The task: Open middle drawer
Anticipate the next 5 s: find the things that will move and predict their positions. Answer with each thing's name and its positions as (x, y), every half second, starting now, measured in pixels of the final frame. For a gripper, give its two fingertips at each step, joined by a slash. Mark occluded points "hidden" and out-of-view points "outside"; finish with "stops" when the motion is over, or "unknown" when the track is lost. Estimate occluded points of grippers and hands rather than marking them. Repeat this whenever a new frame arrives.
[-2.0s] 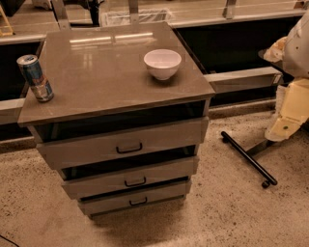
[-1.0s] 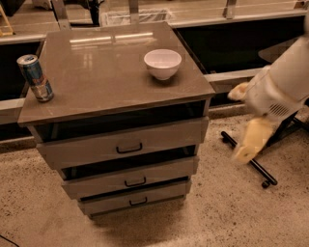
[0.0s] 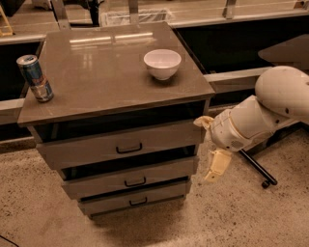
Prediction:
robot gripper: (195, 122)/(206, 180) (179, 139)/(193, 196) (175, 154)/(187, 209) (176, 160)/(186, 214) (178, 160)/(190, 212) (177, 159)/(188, 209) (175, 156)/(186, 204) (175, 155)/(187, 201) (174, 151)/(185, 195) stops

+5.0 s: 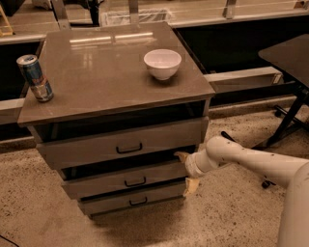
robot gripper: (174, 153)/(184, 195) (174, 158)/(181, 192) (174, 160)/(181, 192) (173, 154)/(183, 195) (170, 151)/(182, 194) (171, 154)/(180, 192) (172, 158)/(179, 191) (172, 157)/(179, 191) (171, 154)/(180, 192) (170, 153)/(179, 192) (169, 156)/(177, 189)

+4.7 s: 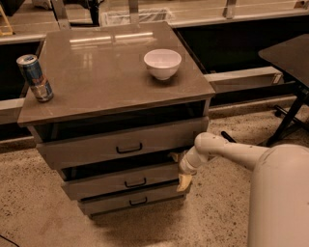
gray drawer with black handle: (131, 174) (131, 174) (132, 177) (132, 180) (133, 184) (133, 187) (134, 190) stops
robot gripper: (169, 154)/(178, 191) (170, 157)/(176, 188) (171, 162)/(178, 190) (174, 168)/(182, 196) (178, 174)/(187, 203) (182, 181)/(193, 210) (182, 184)/(193, 213) (179, 182)/(190, 210) (175, 172)/(186, 201) (173, 164)/(183, 193) (173, 159)/(182, 188)

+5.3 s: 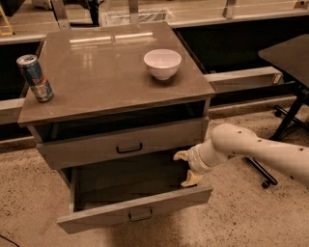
robot gripper: (174, 158)/(182, 185) (175, 165)/(179, 177) (177, 169)/(178, 172) (176, 171)/(177, 174) (176, 176)/(178, 178) (177, 181)/(179, 184) (177, 187)/(180, 190) (179, 189)/(182, 191) (181, 190)/(184, 193) (181, 190)/(184, 192) (177, 185)/(180, 188)

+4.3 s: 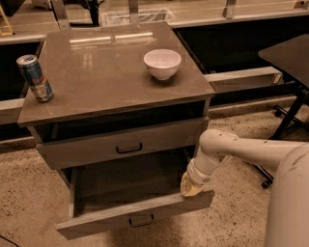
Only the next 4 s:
robot gripper: (182, 192)/(185, 194) (179, 187)/(181, 189) (175, 182)/(177, 185) (172, 180)/(174, 183) (174, 185)/(176, 188) (177, 189)/(179, 192) (181, 194)/(183, 196) (183, 198)/(185, 200) (183, 197)/(185, 200)

